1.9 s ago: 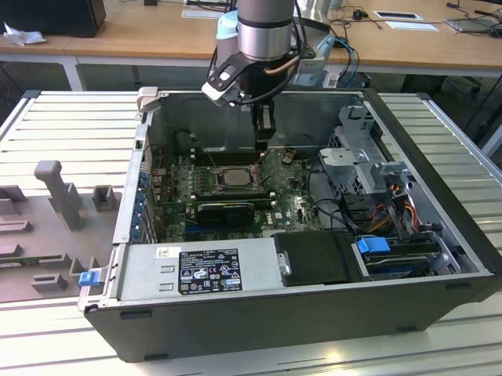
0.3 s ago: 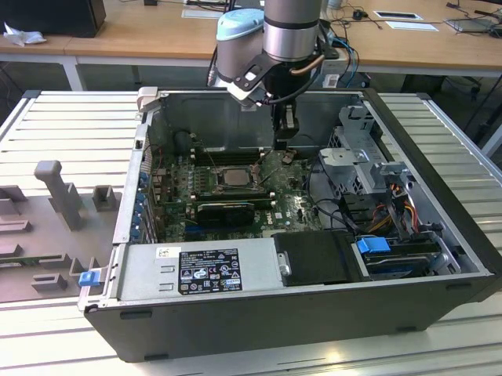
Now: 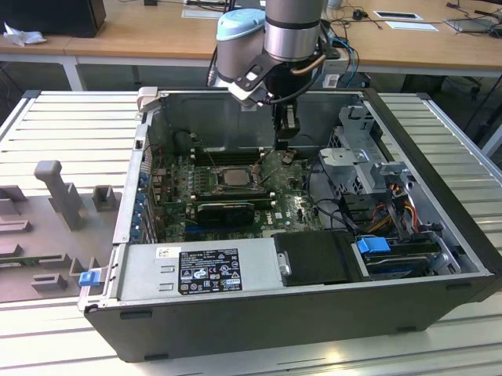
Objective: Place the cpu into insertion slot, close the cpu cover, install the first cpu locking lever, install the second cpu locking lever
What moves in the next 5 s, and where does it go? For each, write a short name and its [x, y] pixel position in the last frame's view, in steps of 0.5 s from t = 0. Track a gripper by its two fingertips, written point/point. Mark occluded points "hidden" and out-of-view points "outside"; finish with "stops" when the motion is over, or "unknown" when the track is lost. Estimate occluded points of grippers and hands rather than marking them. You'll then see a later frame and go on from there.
metal cpu cover: [266, 165] [266, 165] [266, 165] [266, 165] [266, 165] [266, 165] [262, 165] [259, 164] [256, 164] [249, 169] [241, 173]
gripper: [281, 150]/[281, 150] [282, 150]/[282, 150] [284, 152]/[284, 152] [287, 155]/[287, 155] [287, 159]/[287, 159] [284, 160]/[284, 160] [280, 160]/[280, 160] [276, 160]/[276, 160] [268, 161]/[268, 160] [262, 161]/[262, 161] [255, 162]/[255, 162]

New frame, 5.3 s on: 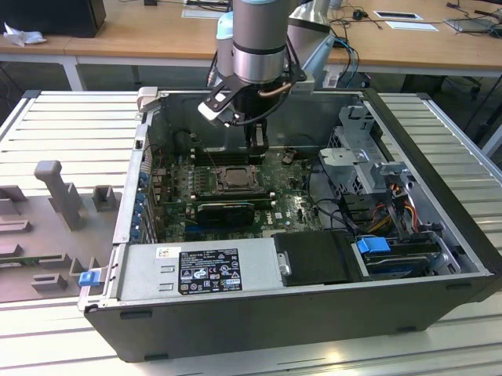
gripper: [253, 164]/[253, 164] [252, 168]/[252, 168] [245, 169]/[245, 169] [240, 169]/[240, 169] [239, 169]/[239, 169] [238, 169]/[238, 169] [238, 168]/[238, 168] [239, 164]/[239, 164] [239, 159]/[239, 159] [239, 155]/[239, 155] [239, 152]/[239, 152]

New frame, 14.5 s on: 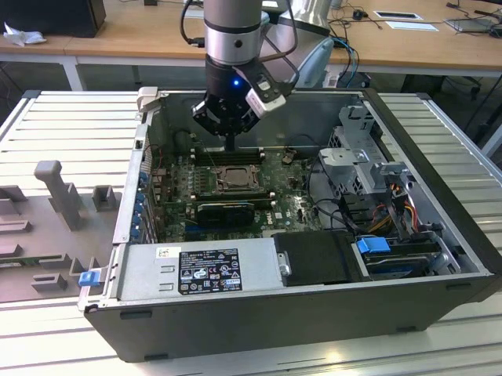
cpu locking lever: [209, 155] [209, 155] [209, 155] [209, 155] [209, 155] [209, 155] [210, 155] [212, 155] [214, 155] [215, 154] [221, 156]
gripper: [230, 151]/[229, 151] [225, 151]/[225, 151] [211, 152]/[211, 152] [203, 154]/[202, 154] [198, 153]/[197, 153] [198, 151]/[197, 151] [198, 149]/[197, 149] [199, 149]/[199, 149] [204, 149]/[204, 149] [209, 149]/[209, 149] [214, 149]/[214, 149]

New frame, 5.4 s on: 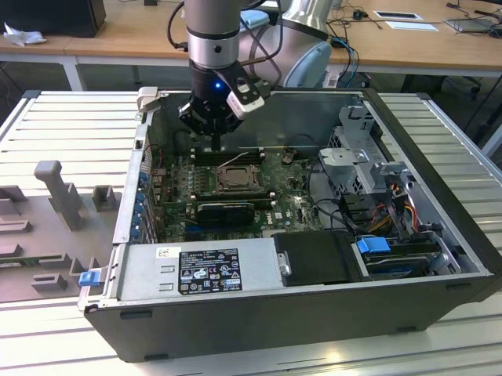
gripper: [216, 150]/[216, 150] [218, 151]/[217, 151] [220, 152]/[220, 152] [222, 151]/[221, 151] [224, 154]/[224, 154] [231, 155]/[231, 155] [232, 156]/[232, 156] [236, 158]/[235, 158] [239, 159]/[238, 159] stops

